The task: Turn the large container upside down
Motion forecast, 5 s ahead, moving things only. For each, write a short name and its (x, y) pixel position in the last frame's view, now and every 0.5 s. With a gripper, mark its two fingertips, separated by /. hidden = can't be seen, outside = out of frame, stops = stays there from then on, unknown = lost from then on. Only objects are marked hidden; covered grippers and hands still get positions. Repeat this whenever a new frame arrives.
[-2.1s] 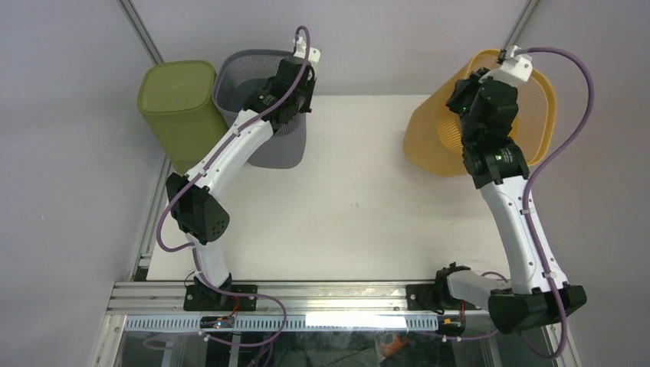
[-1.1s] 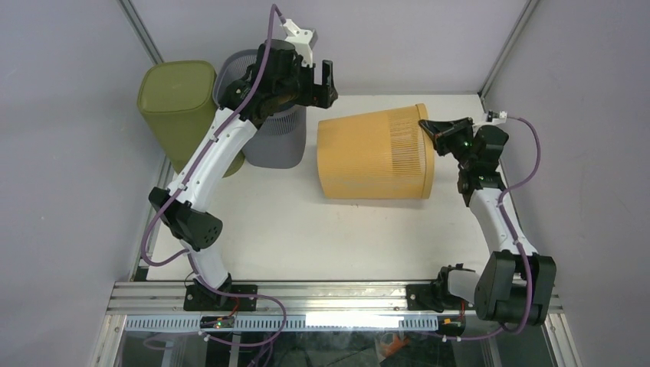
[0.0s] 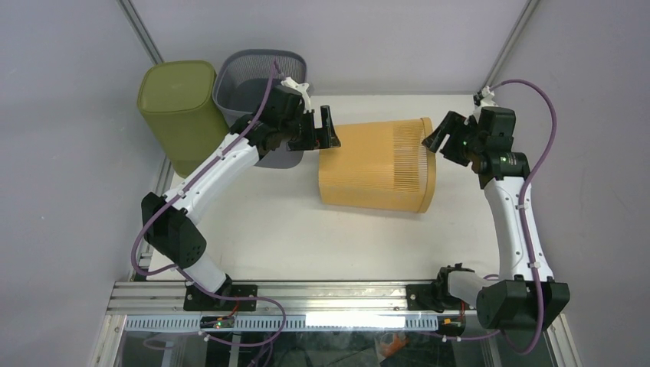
orange plastic bin: (379, 164) (380, 162) (380, 162) (383, 161) (386, 157) (394, 155) (397, 153) (398, 153) (406, 149) (435, 136) (463, 124)
robot's left gripper: (312, 146)/(338, 144) (319, 150)/(344, 146) (322, 152)/(346, 148) (326, 150)/(349, 146) (336, 123)/(358, 117) (381, 120)/(398, 117) (388, 118)/(404, 116) (318, 91)/(338, 87) (288, 92)/(312, 87) (287, 96)/(311, 91) (282, 95)/(307, 92)
robot's right gripper: (424, 142)/(442, 149) (428, 147)/(444, 153) (429, 147)/(439, 149) (432, 149)/(438, 150) (438, 151)/(444, 152) (433, 172)/(441, 175) (450, 160)/(464, 166) (403, 145)/(417, 139) (316, 193)/(332, 183) (382, 143)/(403, 142) (392, 146)/(415, 146)

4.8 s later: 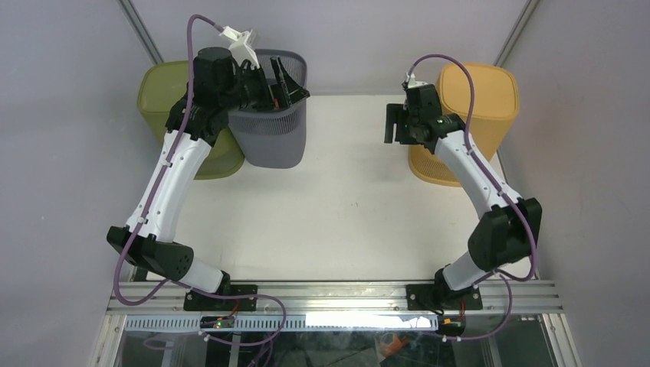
orange plastic bin: (463, 124) (463, 124) (469, 100) stops
gray plastic bin: (263, 107) (263, 107) (263, 107) (269, 108) (304, 110) (334, 106) (347, 110) (353, 115) (358, 134) (363, 144) (391, 169)
robot's left gripper: (283, 96)/(308, 92) (280, 95)/(306, 92) (277, 99)/(307, 97) (291, 95)/(319, 99) (314, 102)/(316, 102) (326, 77)/(327, 77) (325, 78)/(325, 78) (327, 80)/(327, 80) (332, 94)/(333, 94) (337, 105)/(337, 104) (347, 134)/(355, 126)
robot's right gripper: (388, 137)/(410, 137) (411, 165)/(434, 169) (426, 138)/(447, 146) (424, 148)/(447, 155) (419, 148)/(441, 156) (398, 149)/(412, 161) (394, 153)/(398, 164) (393, 147)/(396, 160) (399, 154)/(408, 166) (403, 152)/(413, 166) (409, 133)/(415, 137)

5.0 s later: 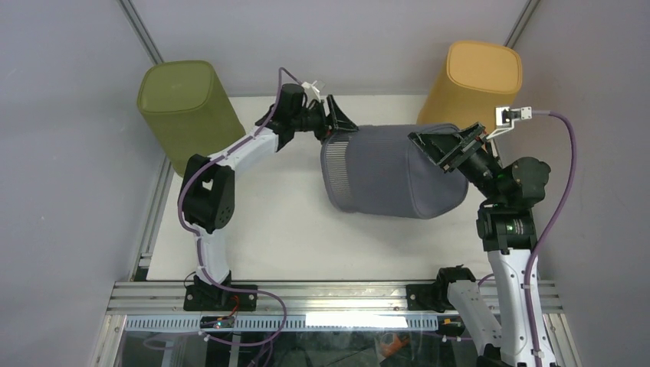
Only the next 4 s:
gray plastic bin: (393, 170) (378, 188) (365, 185) (366, 189) (366, 189) (352, 158) (338, 117) stops
robot's left gripper: (349, 137)/(358, 129) (351, 158)/(367, 150) (343, 140)/(365, 137) (330, 106)/(355, 104) (309, 59)/(337, 59) (296, 89)/(324, 91) (282, 83)/(311, 86) (290, 108)/(317, 112) (281, 135)/(309, 137)
robot's right gripper: (409, 133)/(415, 136) (388, 134)/(394, 136) (365, 138)/(376, 142) (383, 157)/(401, 148) (387, 224)/(397, 211) (360, 183)/(371, 183) (344, 125)/(360, 132) (386, 134)/(414, 141) (435, 146)/(467, 160)

